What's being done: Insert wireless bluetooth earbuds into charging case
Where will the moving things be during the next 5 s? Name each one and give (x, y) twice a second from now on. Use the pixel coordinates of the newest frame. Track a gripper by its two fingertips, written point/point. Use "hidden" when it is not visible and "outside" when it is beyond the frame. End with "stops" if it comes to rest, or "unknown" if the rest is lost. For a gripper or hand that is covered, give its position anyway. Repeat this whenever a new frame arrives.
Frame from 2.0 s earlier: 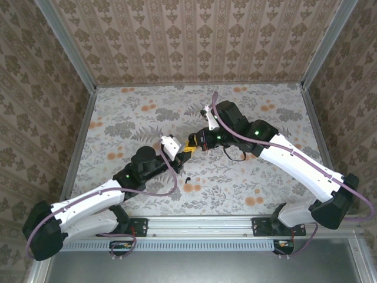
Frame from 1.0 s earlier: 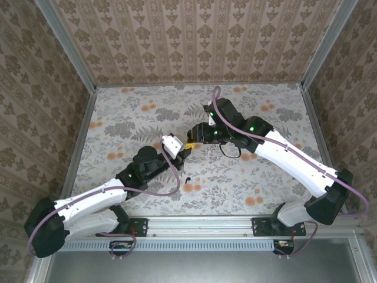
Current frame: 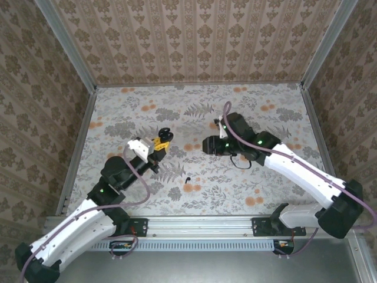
black charging case: (166, 135) (164, 143) (165, 144) (166, 144) (166, 144) (165, 144) (165, 144) (165, 144) (168, 143) (176, 139) (185, 136)
black earbud: (188, 180) (188, 180) (188, 180) (188, 180) (188, 180) (187, 180) (186, 180) (187, 175) (190, 170) hidden hidden
black earbud: (170, 136) (168, 143) (169, 144) (170, 145) (170, 145) (169, 145) (169, 144) (169, 144) (169, 145) hidden hidden
robot's left gripper: (165, 140)/(166, 141) (164, 148)/(165, 148) (165, 149)/(166, 150) (165, 149)/(166, 150) (165, 149)/(166, 150) (164, 149)/(165, 149) (164, 148)/(165, 149) (164, 148)/(165, 149) (166, 149)/(167, 150) (176, 147)/(177, 148) (187, 139)/(188, 139)
robot's right gripper: (202, 146)/(211, 146) (191, 176)/(197, 176) (189, 176)/(193, 176) (194, 175)/(198, 175) (186, 178)/(194, 178) (186, 180)/(192, 180) (185, 179)/(190, 179) (184, 174)/(188, 173) (194, 159)/(197, 158) (200, 141)/(204, 140) (196, 132)/(200, 131)

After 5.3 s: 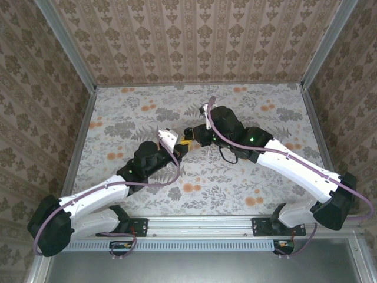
robot's right gripper: (194, 130)/(198, 129) (192, 131)/(196, 129) (191, 130)/(195, 128) (192, 128)/(196, 127) (191, 130)/(195, 128) (192, 133)/(196, 131) (191, 135)/(195, 133) (188, 138)/(195, 134) (183, 137)/(193, 131) (195, 127)/(202, 125) (197, 129)/(199, 129)

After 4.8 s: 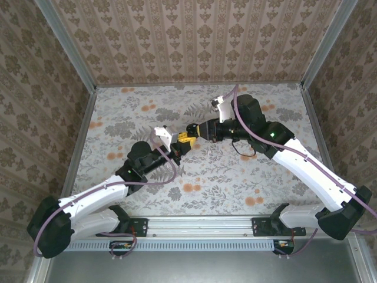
robot's right gripper: (197, 128)/(200, 127) (196, 133)/(198, 132) (195, 135)/(197, 135) (192, 137)/(194, 136) (190, 140)/(191, 139) (192, 139)/(195, 137) (192, 135)/(196, 134) (190, 135)/(193, 135) (189, 136)/(191, 135) (188, 136)/(190, 136) (197, 130)/(200, 129)

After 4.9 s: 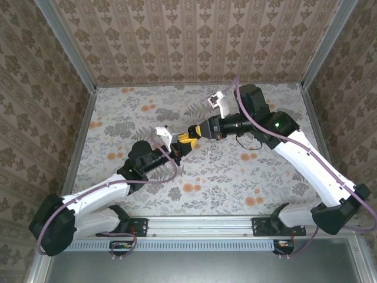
black charging case: (194, 131) (198, 134) (202, 137) (201, 135) (184, 124) (175, 123) (174, 131) (172, 133) hidden hidden hidden
robot's left gripper: (194, 137)/(195, 138) (199, 141)/(199, 142) (203, 142)/(204, 143) (202, 140)/(203, 140) (182, 127)/(183, 127) (175, 125)/(176, 125) (175, 135)/(178, 134) (165, 133)/(172, 132) (134, 143)/(143, 140) (118, 161)/(129, 154) (118, 163)/(128, 155)
robot's right gripper: (196, 130)/(198, 129) (204, 123)/(209, 121) (196, 130)/(199, 130) (200, 130)/(203, 130) (213, 129)/(219, 129) (214, 134)/(222, 134) (212, 137)/(220, 138) (203, 147)/(211, 146) (166, 158)/(176, 153) (147, 164)/(158, 155) (146, 166)/(157, 155)

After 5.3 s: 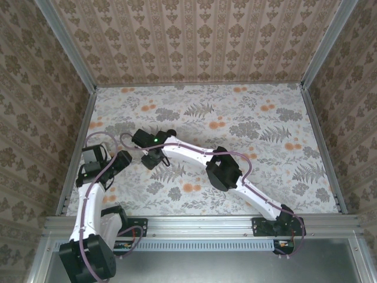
robot's left gripper: (118, 164)/(128, 156) (123, 160)/(131, 153) (147, 143)/(153, 141) (175, 140)/(181, 142) (181, 141)/(186, 143) (185, 142)/(188, 143) (184, 141)/(185, 141) (175, 142)/(176, 142) (180, 143)/(180, 144) stops
robot's right gripper: (149, 164)/(155, 157) (158, 163)/(163, 156) (174, 145)/(179, 137) (182, 148)/(186, 139) (184, 149)/(187, 139) (184, 149)/(188, 140) (186, 147)/(194, 131) (186, 141)/(194, 130) (181, 143)/(187, 135) (188, 132)/(195, 127) (190, 135)/(195, 129)

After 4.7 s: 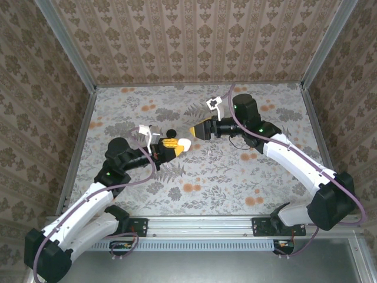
white charging case: (184, 144) (184, 144) (184, 144) (183, 144) (182, 141) (186, 144) (186, 142) (186, 140) (185, 139) (188, 137) (189, 137)
robot's left gripper: (182, 144)/(182, 145) (182, 144)/(183, 145) (182, 144)/(183, 145) (182, 144)/(182, 145) (180, 141)/(181, 142) (183, 144)/(184, 145) (184, 141)/(184, 142) (184, 139)/(185, 140) (184, 138)/(184, 138) (186, 138)/(187, 139) (187, 136)/(187, 137)
robot's right gripper: (190, 130)/(197, 125) (187, 140)/(191, 133) (185, 142)/(189, 135) (185, 146)/(189, 138) (183, 136)/(189, 132) (187, 128)/(192, 128) (190, 135)/(194, 131) (187, 137)/(190, 132) (185, 135)/(188, 132) (187, 130)/(190, 129) (196, 132)/(200, 132)

